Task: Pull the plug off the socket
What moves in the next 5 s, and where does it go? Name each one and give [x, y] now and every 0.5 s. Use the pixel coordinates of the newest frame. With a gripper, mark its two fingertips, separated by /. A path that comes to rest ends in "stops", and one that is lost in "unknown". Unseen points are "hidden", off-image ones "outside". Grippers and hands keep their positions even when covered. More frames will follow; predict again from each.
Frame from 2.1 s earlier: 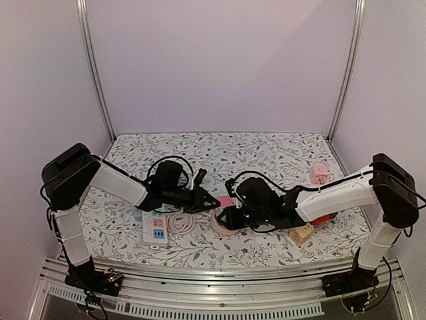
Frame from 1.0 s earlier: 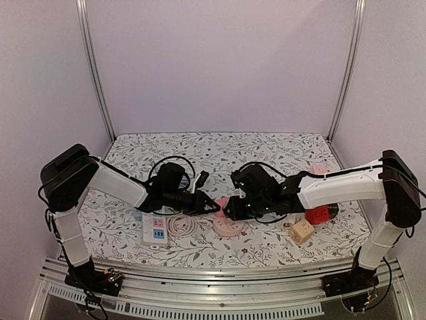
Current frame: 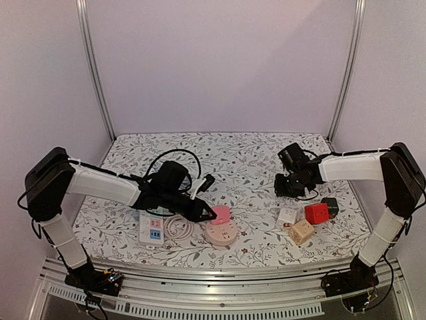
round pink socket with cord: [222, 233] [221, 235] [221, 235] [221, 235] [221, 235] [221, 235] [221, 235] [221, 235] [222, 233] [225, 226] [229, 219]
robot's left gripper: [213, 215]/[215, 217] [211, 216]/[216, 221] [213, 214]/[220, 220] [206, 207]/[216, 216] [192, 210]/[203, 215] [184, 210]/[197, 215] [184, 206]/[196, 212] [181, 205]/[193, 212] stops
robot's right gripper: [277, 191]/[283, 192] [275, 191]/[292, 194] [258, 196]/[277, 199] [226, 204]/[247, 214] [204, 210]/[225, 223] [205, 212]/[227, 223] [209, 211]/[232, 221] [209, 214]/[231, 222] [211, 217]/[227, 222] [215, 218]/[221, 220] [220, 215]/[224, 215]

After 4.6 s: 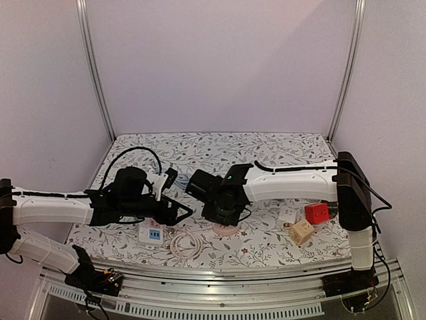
round pink socket with cord: [226, 223] [230, 218] [230, 217] [230, 216] [227, 214] [218, 207] [211, 196] stops
robot's left gripper: [179, 205]/[192, 212] [179, 204]/[191, 211] [180, 205]/[192, 210] [180, 205]/[193, 210] [183, 205]/[195, 206] [191, 202]/[200, 197] [194, 199]/[200, 194] stops
robot's right gripper: [217, 218]/[221, 219] [223, 214]/[227, 214] [224, 213]/[236, 211] [220, 212]/[230, 211] [220, 208]/[223, 208] [210, 200]/[213, 201] [202, 193]/[204, 193] [201, 194]/[204, 194] [201, 194]/[204, 194] [203, 193]/[206, 193] [205, 192]/[208, 192]

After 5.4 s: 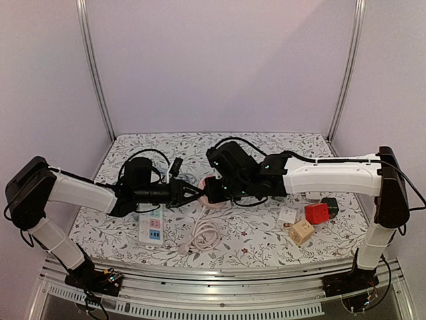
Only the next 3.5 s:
pink plug adapter: [210, 187] [211, 188] [211, 186] [237, 186] [257, 203] [260, 209] stops
round pink socket with cord: [212, 193] [212, 195] [208, 199] [204, 203] stops
robot's left gripper: [199, 194]/[201, 192] [199, 197]/[201, 195] [193, 201]/[197, 199] [192, 204]/[196, 202] [191, 198]/[196, 197] [182, 198]/[197, 196] [166, 172]/[184, 170] [94, 152]/[112, 143]
robot's right gripper: [205, 193]/[208, 192] [208, 194]/[211, 194] [205, 189]/[208, 189] [238, 191]/[241, 192] [252, 203]/[255, 203] [253, 205]/[268, 208] [263, 185]/[286, 188] [319, 155]/[340, 163]

